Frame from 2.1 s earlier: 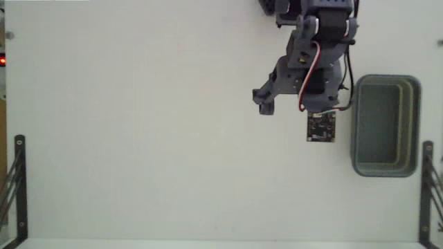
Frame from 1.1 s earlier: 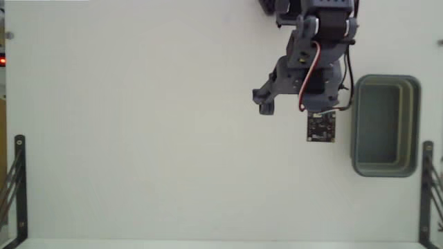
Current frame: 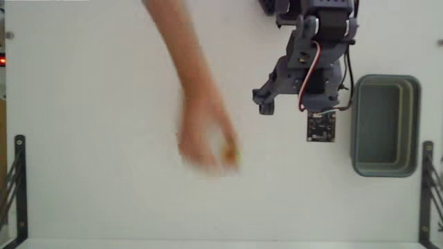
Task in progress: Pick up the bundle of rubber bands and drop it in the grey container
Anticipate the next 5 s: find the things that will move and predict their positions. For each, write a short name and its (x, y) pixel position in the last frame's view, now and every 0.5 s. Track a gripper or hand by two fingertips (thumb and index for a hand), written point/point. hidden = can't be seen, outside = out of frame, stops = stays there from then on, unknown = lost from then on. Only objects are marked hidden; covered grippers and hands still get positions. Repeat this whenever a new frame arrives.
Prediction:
bundle of colourful rubber bands: (230, 155) (242, 172) stops
human hand: (236, 163)/(219, 172) (253, 158)/(236, 192) outside outside outside outside outside outside outside outside outside

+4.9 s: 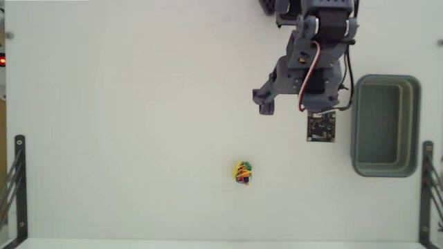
gripper: (301, 100)/(300, 45) (301, 100)/(300, 45) (301, 100)/(300, 45) (301, 100)/(300, 45) (301, 100)/(300, 45) (301, 100)/(300, 45) (301, 100)/(300, 45) (292, 100)/(296, 45) (288, 99)/(294, 45) (285, 99)/(293, 45) (284, 99)/(292, 45)

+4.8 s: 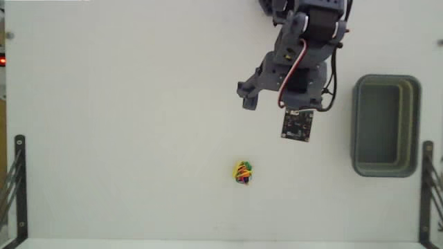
gripper: (284, 99)/(292, 45) (283, 100)/(292, 46) (278, 118)/(287, 63) (274, 135)/(283, 80) (270, 150)/(280, 95) (267, 164)/(277, 109) (264, 175)/(274, 120) stops

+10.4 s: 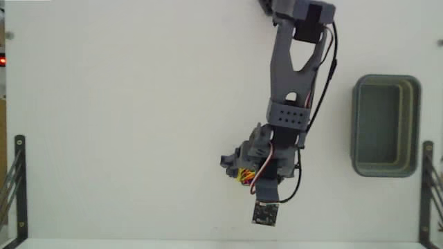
gripper: (263, 174)/(272, 122) (263, 174)/(271, 124) (262, 174)/(271, 127) (262, 174)/(270, 129) (262, 174)/(270, 132) (262, 174)/(269, 134) (262, 174)/(268, 137) (262, 174)/(268, 139) (261, 175)/(267, 142) (261, 175)/(267, 144) (261, 175)/(266, 147)

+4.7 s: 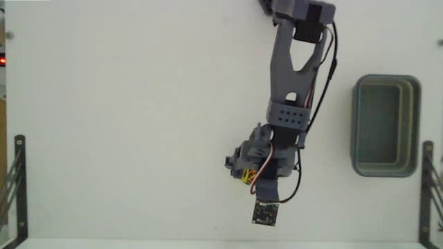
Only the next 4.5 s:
gripper: (261, 175)/(267, 145) (261, 175)/(266, 148) (261, 175)/(265, 151) (261, 175)/(265, 154) (261, 175)/(264, 156) (261, 175)/(264, 159) (261, 175)/(264, 162) (261, 175)/(263, 164) (261, 175)/(262, 166) (261, 175)/(262, 169)

